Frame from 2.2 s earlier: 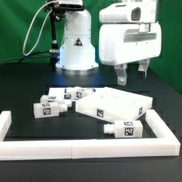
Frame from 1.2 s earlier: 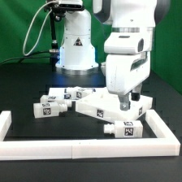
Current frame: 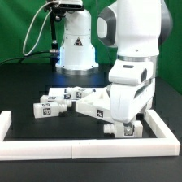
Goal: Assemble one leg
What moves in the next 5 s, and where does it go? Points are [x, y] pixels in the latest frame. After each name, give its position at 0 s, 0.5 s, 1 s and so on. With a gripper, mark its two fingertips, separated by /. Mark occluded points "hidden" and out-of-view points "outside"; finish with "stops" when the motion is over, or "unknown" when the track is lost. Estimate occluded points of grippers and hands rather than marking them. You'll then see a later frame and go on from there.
white table leg with tags: [125, 129] [123, 128] [104, 125] [71, 125] [44, 127] stops
gripper: [130, 132]/[139, 122] [130, 134]/[136, 127] [115, 129]/[118, 125] [64, 125]/[69, 121] [50, 131]/[56, 127] [48, 134]/[58, 125] [83, 109]/[96, 102] [94, 107]/[107, 100] [97, 116]/[110, 107] [99, 122]/[112, 113] [103, 119]/[108, 116]

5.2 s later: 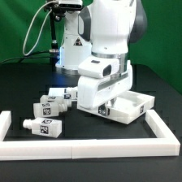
white square tabletop: [116, 104] [115, 89] [114, 76] [116, 93] [112, 94] [118, 112] [123, 120] [126, 126] stops
gripper: [106, 114]/[107, 113] [100, 83]/[101, 83] [93, 83]/[95, 82] [81, 95]/[83, 95] [77, 98]/[79, 97] [81, 120]/[83, 120] [82, 122]/[84, 121] [87, 131]/[89, 131] [87, 133]/[89, 133] [81, 133]/[94, 133] [87, 96]/[114, 96]

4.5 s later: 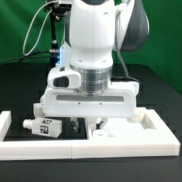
white table leg with tags: hidden hidden hidden [80, 94] [80, 94] [80, 94] [80, 94] [80, 94] [80, 94] [81, 93] [89, 86]
gripper: [81, 133]/[94, 133] [87, 96]/[114, 96] [91, 94]/[115, 90] [94, 85]/[115, 80] [97, 86]/[115, 83] [94, 88]/[110, 84] [85, 89]/[99, 83] [84, 87]/[99, 84] [80, 92]/[95, 88] [80, 95]/[92, 92] [92, 86]/[100, 84]

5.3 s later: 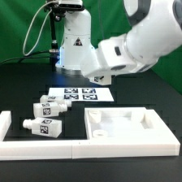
white table leg with tags: [99, 78] [102, 81] [123, 74] [139, 83] [149, 90] [151, 100] [154, 109] [155, 112] [154, 118] [153, 119] [153, 119]
gripper: [100, 78]/[109, 77] [102, 79]/[110, 78] [118, 68]/[129, 66] [126, 74]/[138, 74] [143, 77]/[156, 76] [140, 91]/[153, 91] [147, 98]/[159, 97] [149, 100]/[161, 99] [147, 106]/[159, 106] [143, 107]/[163, 106] [136, 109]/[164, 106]

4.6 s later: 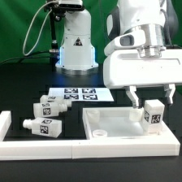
gripper: [143, 107]/[164, 106] [135, 111]/[164, 108] [135, 113]/[163, 110] [143, 112]/[156, 112] [146, 112]/[160, 114] [155, 112]/[163, 115] [141, 111]/[168, 115] [137, 112]/[168, 113] [140, 114]/[164, 112] [147, 113]/[161, 114] [150, 112]/[158, 116]

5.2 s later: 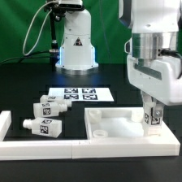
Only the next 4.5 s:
gripper: [150, 112]/[156, 116] [140, 111]/[161, 118] [136, 114]/[165, 118] [138, 115]/[165, 114] [146, 114]/[159, 115] [151, 112]/[159, 116] [150, 111]/[160, 117] [150, 111]/[178, 116] [132, 119]/[163, 119] [131, 121]/[160, 119]

